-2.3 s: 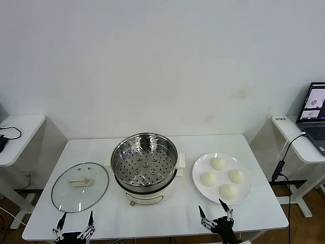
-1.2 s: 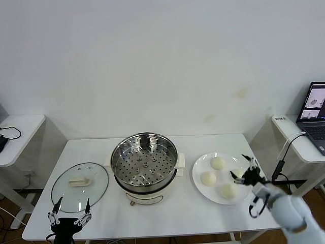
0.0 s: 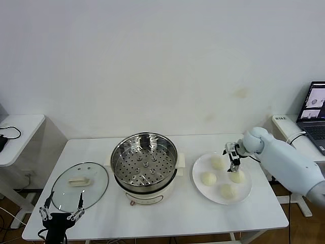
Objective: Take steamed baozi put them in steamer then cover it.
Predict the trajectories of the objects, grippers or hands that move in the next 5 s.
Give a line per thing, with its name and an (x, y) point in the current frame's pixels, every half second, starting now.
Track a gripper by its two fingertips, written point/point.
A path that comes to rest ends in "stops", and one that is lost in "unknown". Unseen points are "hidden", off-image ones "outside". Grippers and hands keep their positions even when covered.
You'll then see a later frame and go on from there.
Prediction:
white baozi: (218, 163) (218, 163) (218, 162) (220, 159) (215, 151) (186, 144) (157, 137) (148, 143) (148, 147) stops
robot's left gripper: (55, 192)/(82, 194) (53, 193)/(81, 194) (53, 193)/(80, 194) (53, 193)/(81, 194) (55, 191)/(82, 193) (52, 191)/(80, 192) (47, 191)/(75, 192) (44, 192)/(73, 192) (44, 192)/(72, 192) (44, 192)/(73, 192) (44, 189)/(73, 190)
robot's right gripper: (224, 156)/(227, 172) (220, 157)/(223, 171) (218, 157)/(220, 169) (221, 156)/(223, 165) (216, 139)/(218, 149) (185, 115)/(188, 126) (149, 130)/(156, 140) (143, 140)/(153, 146) (144, 145)/(154, 150) (139, 142)/(156, 149) (145, 130)/(161, 141)

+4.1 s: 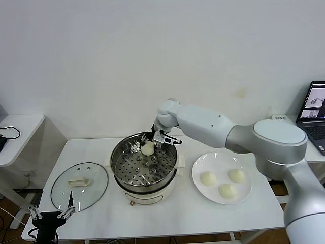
white baozi: (208, 178) (208, 178) (208, 178) (208, 178) (208, 178) (208, 178) (208, 178) (207, 170) (205, 155) (203, 141) (169, 147)
robot's left gripper: (44, 192)/(72, 192) (44, 192)/(73, 192) (45, 188)/(74, 189) (52, 185)/(79, 187) (52, 186)/(79, 188) (52, 189)/(79, 190) (52, 189)/(79, 191) (52, 190)/(79, 191) (52, 188)/(79, 190) (53, 185)/(81, 187) (51, 185)/(78, 187)
robot's right gripper: (143, 146)/(154, 150) (140, 140)/(156, 147) (151, 126)/(166, 139) (194, 131)/(203, 149) (209, 155)/(216, 173) (211, 166)/(217, 183) (209, 171)/(214, 188) (208, 173)/(211, 185) (212, 161)/(215, 173) (199, 133)/(202, 146) (160, 136)/(162, 149)

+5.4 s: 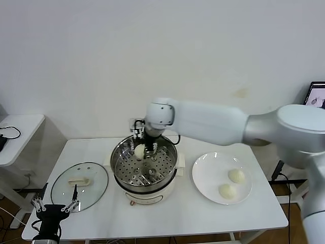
white baozi: (142, 151) (132, 157) (128, 160) stops
white baozi: (228, 191) (228, 191) (228, 191) (228, 191) (228, 191) (228, 191) (228, 191) (228, 191) (228, 191) (230, 183) (220, 155)
robot's left gripper: (49, 184)/(77, 186) (48, 183)/(76, 185) (49, 183)/(77, 185) (48, 183)/(76, 184) (54, 182)/(82, 184) (57, 185)/(84, 187) (56, 188)/(83, 190) (56, 188)/(83, 190) (55, 189)/(82, 191) (54, 188)/(81, 190) (54, 186)/(82, 188)
robot's right gripper: (141, 146)/(143, 159) (132, 152)/(132, 165) (130, 152)/(130, 167) (142, 142)/(146, 160) (186, 141)/(193, 159) (224, 157)/(232, 176) (233, 174)/(240, 193) (231, 182)/(237, 200) (227, 184)/(231, 199) (230, 177)/(234, 191) (219, 147)/(223, 161)

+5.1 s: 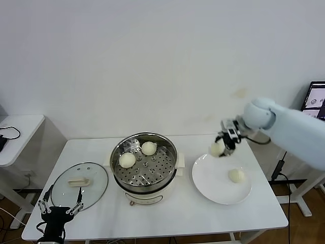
white baozi: (218, 149) (174, 141) (150, 161) (141, 172) (138, 176) stops
robot's left gripper: (54, 186)/(82, 188) (50, 186)/(78, 188) (44, 186)/(73, 187) (42, 185)/(71, 186) (41, 185)/(70, 186) (40, 184)/(69, 185) (44, 181)/(72, 182) (50, 179)/(78, 181) (52, 182)/(80, 185) stops
robot's right gripper: (214, 140)/(217, 155) (171, 135)/(177, 149) (145, 155)/(156, 167) (134, 167)/(148, 176) (130, 172)/(146, 179) (133, 158)/(152, 167) (166, 134)/(180, 149) (214, 141)/(223, 159) (233, 156)/(238, 174) (238, 165)/(242, 183) (235, 166)/(238, 182)

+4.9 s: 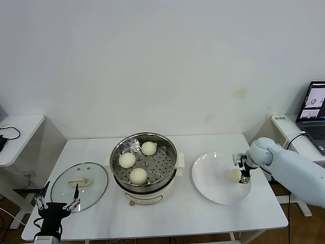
white baozi: (236, 175) (235, 175) (233, 165) (230, 155) (200, 153) (170, 152) (155, 157) (159, 161) stops
robot's left gripper: (51, 182)/(78, 184) (51, 183)/(78, 185) (50, 182)/(78, 184) (50, 180)/(78, 182) (49, 178)/(77, 181) (47, 179)/(75, 180) (45, 179)/(73, 181) (44, 179)/(72, 181) (45, 177)/(73, 179) stops
robot's right gripper: (236, 166)/(239, 183) (236, 170)/(238, 182) (239, 168)/(241, 178) (229, 150)/(231, 159) (196, 131)/(198, 141) (163, 140)/(165, 151) (156, 151)/(157, 162) (160, 155)/(161, 166) (161, 146)/(162, 164) (162, 131)/(161, 151) (174, 112)/(162, 130)

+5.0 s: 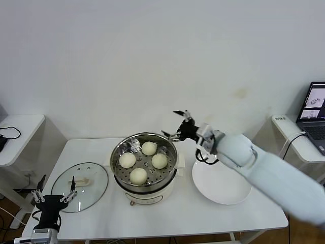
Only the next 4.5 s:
glass lid with cream handle: (80, 187) (80, 187) (80, 187) (80, 187) (80, 187) (80, 187) (80, 186) (79, 185) (78, 187) (71, 186)
robot's left gripper: (47, 176)/(74, 177) (47, 171)/(74, 175) (60, 171)/(73, 183) (72, 177)/(75, 190) (78, 171)/(78, 183) (78, 166)/(78, 179) (77, 167)/(78, 178) (78, 172)/(78, 175) (77, 175)/(77, 176) (73, 171)/(74, 172)
robot's right gripper: (174, 112)/(162, 130) (225, 123)/(206, 131) (267, 158)/(245, 159) (274, 170)/(252, 169) (277, 176)/(254, 175) (276, 179)/(254, 179) (273, 181)/(251, 180) (270, 182)/(248, 182) (268, 183)/(246, 183) (266, 183)/(244, 183)

